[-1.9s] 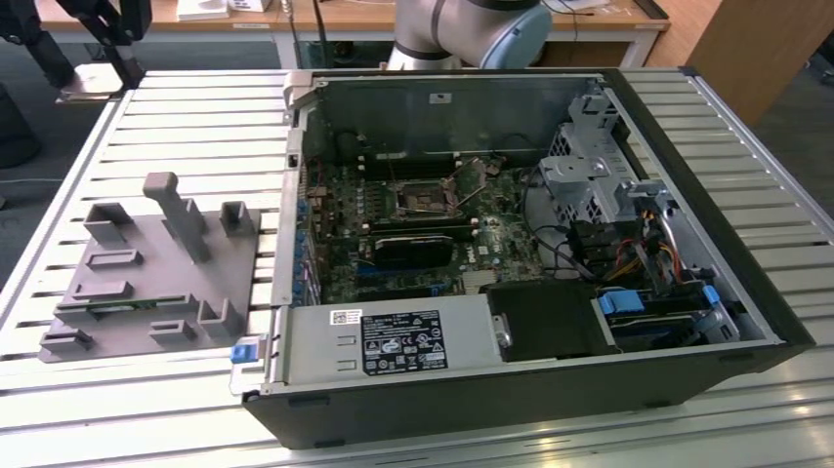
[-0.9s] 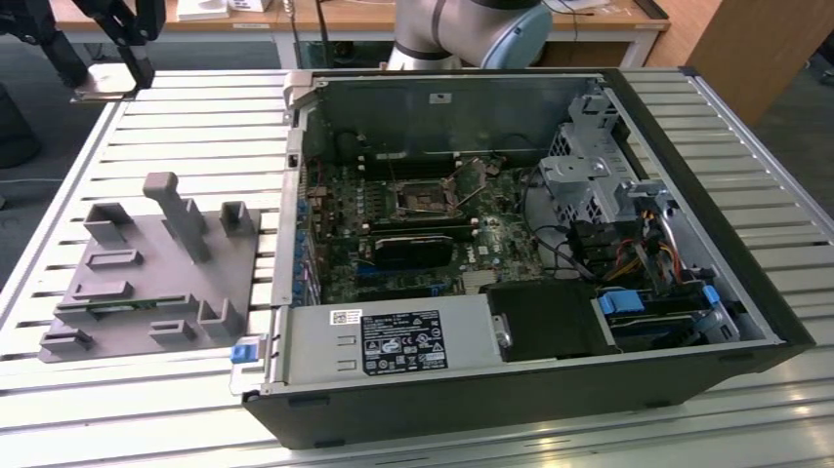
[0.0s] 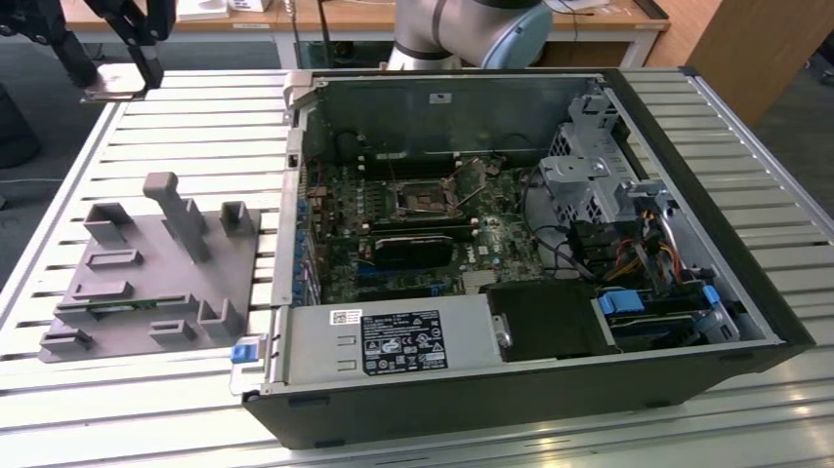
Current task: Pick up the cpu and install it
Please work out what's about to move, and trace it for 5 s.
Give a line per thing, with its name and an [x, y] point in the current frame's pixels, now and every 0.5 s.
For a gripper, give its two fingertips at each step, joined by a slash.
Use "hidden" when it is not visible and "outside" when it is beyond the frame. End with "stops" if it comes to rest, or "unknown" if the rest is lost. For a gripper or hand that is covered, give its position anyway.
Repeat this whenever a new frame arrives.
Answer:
square metal-topped cpu chip: [116, 82] [126, 82] [140, 82] [161, 83] [182, 85] [213, 88] [243, 91] [270, 92] [293, 93] [318, 94] [345, 95]
gripper: [159, 106]/[101, 106] [167, 106]/[110, 106] [182, 106]/[125, 106] [199, 106]/[143, 106] [222, 108]/[168, 108] [252, 111]/[199, 111] [280, 113]/[229, 113] [306, 113]/[256, 113] [329, 113]/[281, 113] [363, 113]/[318, 113] [383, 113]/[339, 113]

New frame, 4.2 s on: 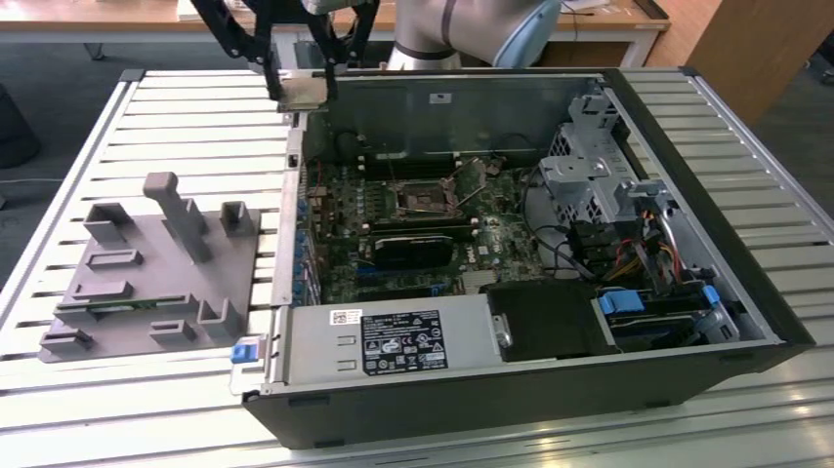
square metal-topped cpu chip: [302, 94] [329, 94] [356, 95] [383, 96] [405, 96] [420, 95] [434, 94] [446, 92] [452, 92] stops
gripper: [341, 113]/[294, 113] [372, 113]/[326, 113] [391, 113]/[347, 113] [410, 112]/[367, 113] [428, 112]/[387, 112] [441, 110]/[400, 110] [454, 108]/[414, 108] [465, 107]/[425, 107] [471, 107]/[432, 107] stops

